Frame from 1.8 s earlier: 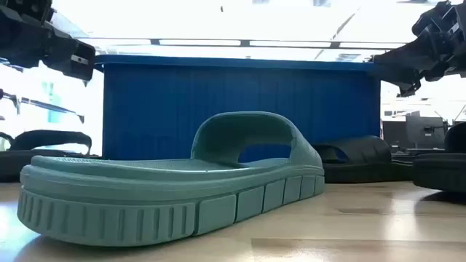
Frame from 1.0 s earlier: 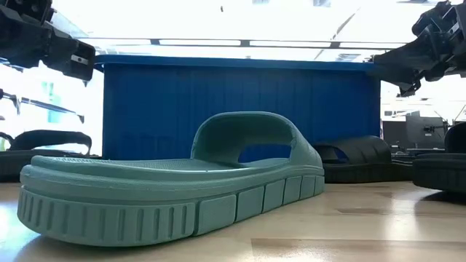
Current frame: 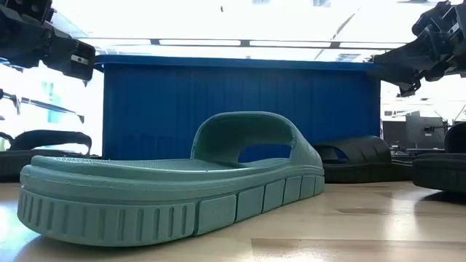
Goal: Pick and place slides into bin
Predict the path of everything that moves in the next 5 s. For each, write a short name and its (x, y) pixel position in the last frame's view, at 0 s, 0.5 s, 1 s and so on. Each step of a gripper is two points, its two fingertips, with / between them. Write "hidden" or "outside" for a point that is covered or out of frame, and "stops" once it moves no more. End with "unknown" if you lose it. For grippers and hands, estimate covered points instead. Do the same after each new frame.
robot's left gripper: (80, 51)/(59, 44) (80, 51)/(59, 44) (80, 51)/(59, 44) (80, 51)/(59, 44) (94, 60)/(77, 58) (33, 33)/outside outside outside outside outside (17, 65)/outside
robot's right gripper: (372, 61)/(365, 72) (372, 61)/(365, 72) (372, 61)/(365, 72) (372, 61)/(365, 72) (372, 61)/(365, 72) (372, 61)/(365, 72) (372, 61)/(365, 72) (373, 62)/(365, 71) (372, 45)/(365, 59) outside outside

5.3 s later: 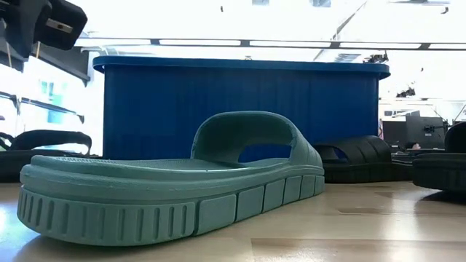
green slide sandal: (178, 182) (178, 182) (178, 182) (178, 182) (178, 182) (182, 183) (185, 183) (201, 180) (235, 176) (235, 115) (227, 41)
robot's left gripper: (41, 66)/(5, 60) (42, 66)/(7, 59) (44, 66)/(10, 59) (48, 66)/(15, 60) stops
robot's right gripper: outside (315, 46)/(320, 52) (317, 52)/(322, 60) (298, 40)/(308, 53) (301, 60)/(308, 72) (229, 82)/(234, 96) (232, 139)/(237, 132) (245, 132)/(249, 124) (263, 141)/(265, 131) (259, 146)/(260, 145) (199, 27)/(199, 27)

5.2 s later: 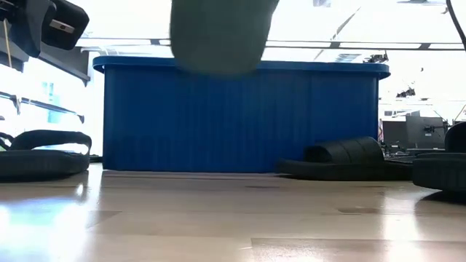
robot's left gripper: (49, 66)/(17, 60) (54, 66)/(23, 60) (55, 66)/(24, 61) (57, 66)/(27, 62) (60, 66)/(31, 62) (41, 66)/(7, 59) outside outside outside outside outside
robot's right gripper: outside outside (281, 51)/(281, 51) (286, 120)/(286, 120) (304, 141)/(304, 140) (298, 144)/(300, 137) (291, 122)/(293, 114) (280, 77)/(285, 72) (227, 41)/(229, 46) (122, 46)/(128, 50) (137, 54)/(144, 54)

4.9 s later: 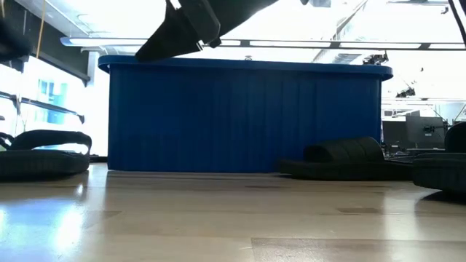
robot's left gripper: outside (42, 94)/(25, 97) (42, 119)/(31, 125) (57, 121)/(51, 128) (59, 125)/(54, 132) (60, 125)/(55, 132) outside outside outside outside outside
robot's right gripper: (137, 54)/(144, 54) (139, 58)/(145, 57) (141, 62)/(147, 60) (142, 63)/(148, 61) (142, 63)/(148, 61) (142, 63)/(148, 61) (140, 62)/(146, 61) (142, 65)/(148, 63) (142, 65)/(148, 64) (111, 28)/(115, 34) (107, 57)/(113, 58)

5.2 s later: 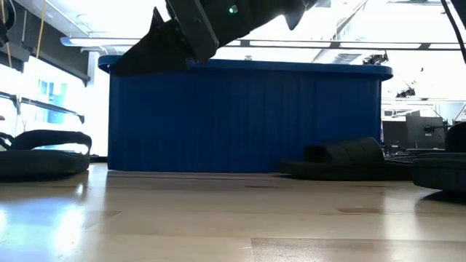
green slide sandal: hidden hidden (2, 166) (3, 165) (5, 165) (7, 164) (14, 160) (20, 156) (32, 125) (112, 25) (218, 26)
black slide sandal: (41, 156) (47, 156) (52, 156) (57, 156) (61, 156) (64, 156) stops
robot's left gripper: outside outside outside outside outside outside outside outside outside outside (226, 12)/(226, 12)
robot's right gripper: (111, 67)/(117, 66) (112, 68)/(118, 67) (114, 70)/(120, 69) (115, 72)/(121, 70) (121, 81)/(125, 79) (124, 84)/(128, 81) (127, 86)/(131, 81) (124, 79)/(127, 73) (134, 62)/(139, 56) outside (300, 23)/(302, 30)

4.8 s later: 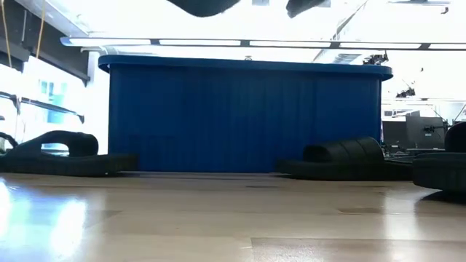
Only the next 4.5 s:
green slide sandal: (202, 1) (241, 62) hidden hidden hidden hidden hidden hidden hidden hidden
robot's left gripper: outside (242, 64)/(242, 65) (247, 121)/(248, 121) (253, 122)/(258, 125) (276, 71)/(281, 72) (245, 48)/(243, 49) (200, 31)/(196, 29) (112, 39)/(105, 36) (53, 89)/(44, 91) (65, 124)/(61, 128)
robot's right gripper: (287, 12)/(287, 18) (334, 42)/(335, 46) (335, 41)/(337, 45) (336, 37)/(340, 43) (356, 18)/(359, 29) (370, 38)/(370, 45) (353, 46)/(357, 53) (359, 43)/(361, 49) (336, 57)/(337, 59) (320, 67)/(321, 67)

